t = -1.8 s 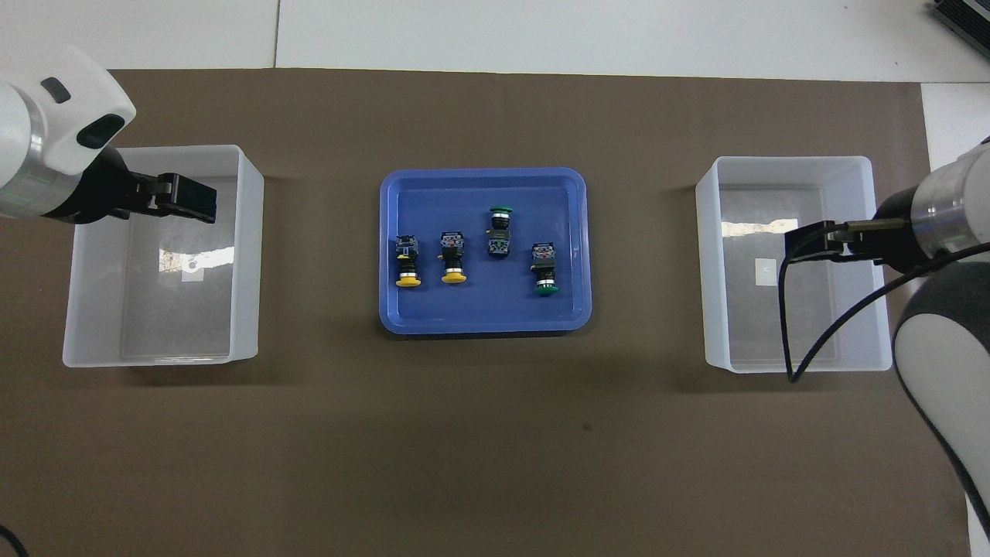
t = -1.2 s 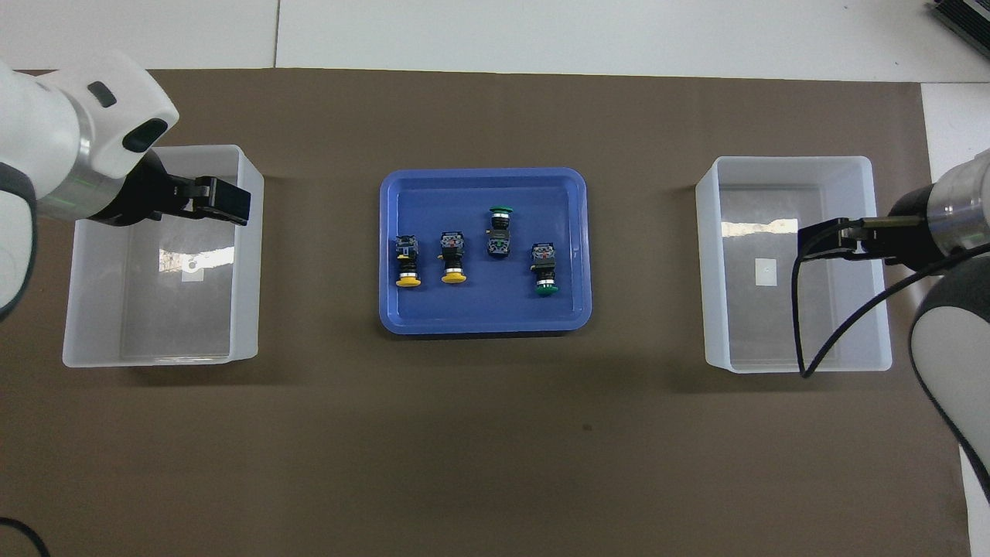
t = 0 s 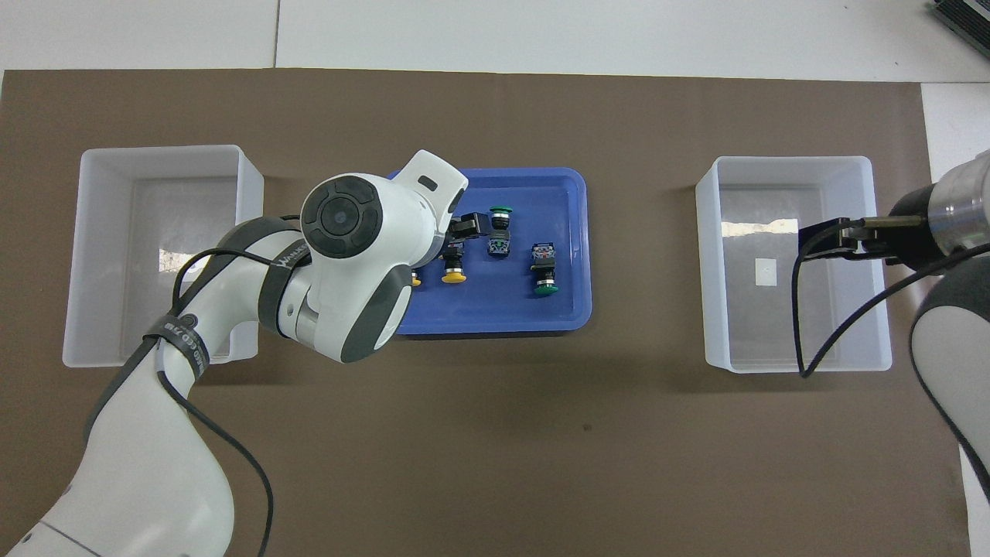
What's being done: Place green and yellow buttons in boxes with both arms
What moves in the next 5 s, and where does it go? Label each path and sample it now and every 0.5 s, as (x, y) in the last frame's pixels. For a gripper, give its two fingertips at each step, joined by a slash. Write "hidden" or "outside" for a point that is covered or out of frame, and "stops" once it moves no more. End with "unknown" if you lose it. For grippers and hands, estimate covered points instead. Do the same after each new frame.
yellow push button: (452, 257) (456, 259) (463, 261) (467, 261) (471, 251) (393, 190) (270, 156) (184, 173) (181, 219) (197, 245) (200, 248)
green push button: (543, 268) (543, 268) (543, 268) (543, 268) (543, 268) (543, 268) hidden hidden (613, 231) (695, 237) (767, 254)
robot's left gripper: (473, 229)/(417, 241) (485, 243)/(433, 253) (481, 251)/(436, 261) (468, 256)/(450, 260) (468, 251)/(450, 255) (427, 197)/(408, 203) (271, 156)/(250, 162) (177, 169)/(156, 171) (192, 230)/(173, 230) (212, 252)/(190, 253) (207, 222)/(150, 222)
robot's right gripper: (887, 255)/(805, 252) (883, 255)/(802, 252) (837, 246)/(760, 247) (767, 234)/(697, 240) (664, 227)/(603, 233) (597, 238)/(542, 247) (568, 256)/(516, 265) (553, 260)/(528, 263) (580, 237)/(555, 238) (709, 223)/(680, 220) (795, 250)/(767, 250)

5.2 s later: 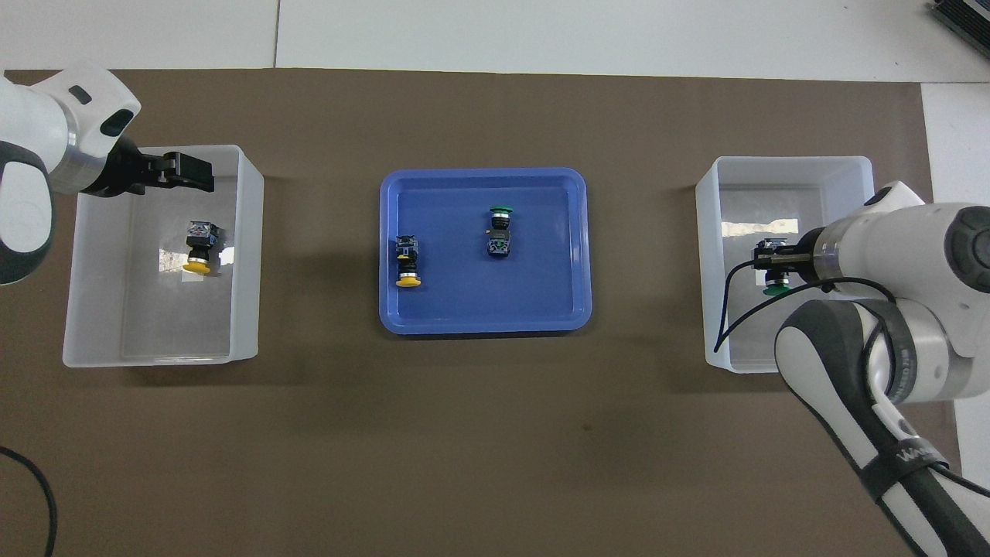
yellow push button: (407, 261) (407, 261) (407, 261) hidden hidden hidden (422, 261) (424, 260) (427, 258) (429, 252) (409, 225)
robot's left gripper: (209, 181)/(144, 185) (372, 204)/(307, 215) (425, 242)/(370, 252) (445, 273)/(396, 280) (453, 271)/(405, 278) (440, 245)/(394, 258) (443, 249)/(405, 269) (438, 252)/(415, 264) (434, 253)/(419, 261) (437, 251)/(421, 259) (433, 222)/(417, 231)
robot's right gripper: (787, 259)/(760, 259) (794, 267)/(769, 268) (807, 264)/(757, 266) (852, 238)/(788, 241) (801, 210)/(735, 212) (686, 181)/(624, 182) (624, 169)/(564, 167) (573, 181)/(518, 173) (542, 205)/(490, 198) (527, 229)/(479, 225) (515, 225)/(493, 224)

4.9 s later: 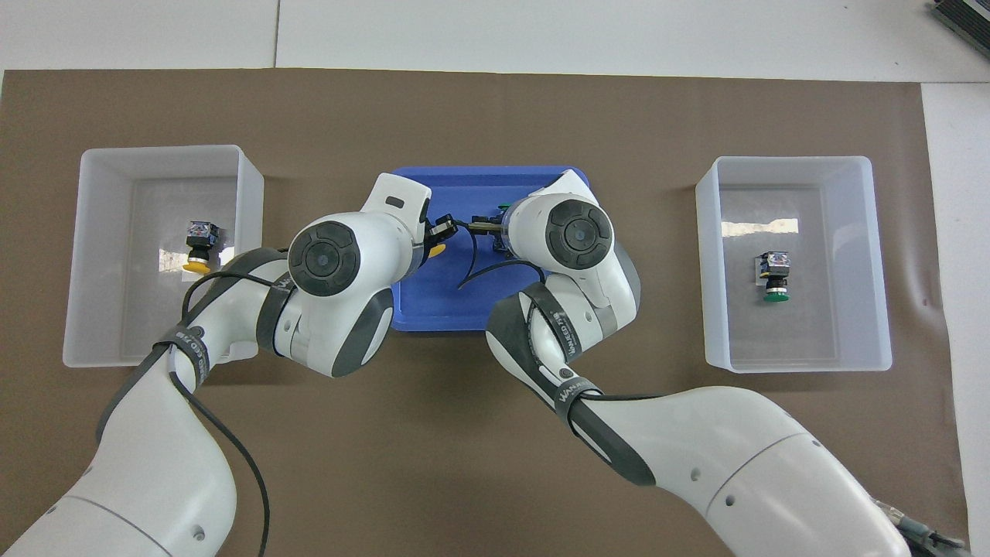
yellow push button: (432, 240) (339, 180) (210, 159) (166, 178) (148, 199) (155, 213) (161, 226) stops
green push button: (504, 229) (530, 201) (629, 200) (743, 220) (782, 252) (794, 274) (805, 294) (796, 298) stops
robot's left gripper: (438, 232)/(422, 241) (357, 183)/(339, 193) (223, 164)/(202, 169) (177, 189)/(157, 189) (158, 210)/(138, 210) (170, 233)/(151, 232) (181, 227)/(127, 227) (150, 200)/(81, 194) (214, 214)/(135, 204) (169, 240)/(77, 230) (142, 275)/(57, 263)
robot's right gripper: (516, 226)/(493, 224) (538, 200)/(514, 197) (638, 196)/(613, 191) (762, 218)/(736, 217) (804, 259)/(779, 258) (825, 288)/(800, 289) (816, 293)/(792, 294) (828, 290)/(783, 292) (882, 263)/(819, 265) (936, 246)/(859, 244) (901, 243)/(823, 243)

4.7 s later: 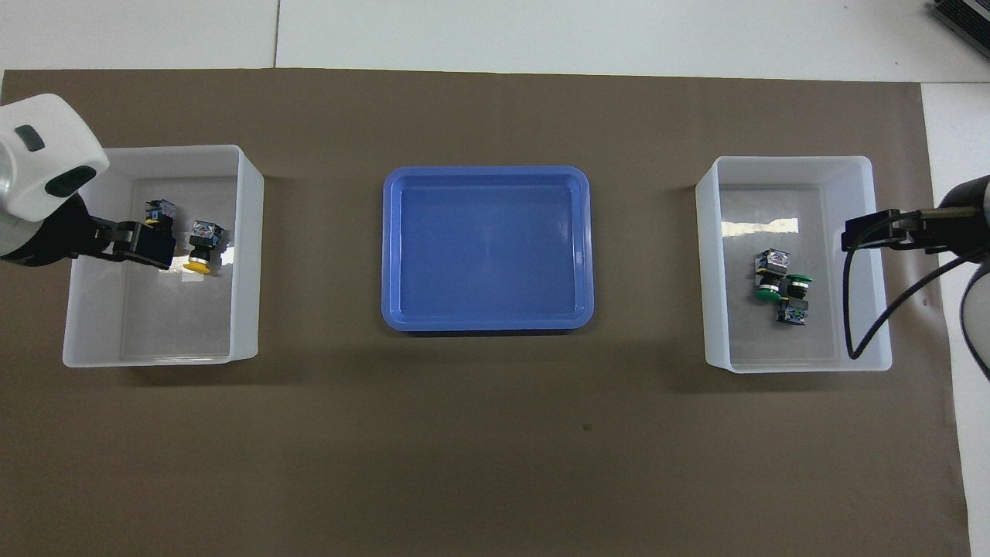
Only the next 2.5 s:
robot's left gripper: (163, 256)/(77, 247) (134, 274)/(47, 262) (93, 268)/(1, 261) (79, 257)/outside (120, 230)/(29, 219) (136, 235)/(48, 224)
robot's right gripper: (929, 244)/(849, 242) (896, 240)/(818, 241) (908, 244)/(828, 244) stops

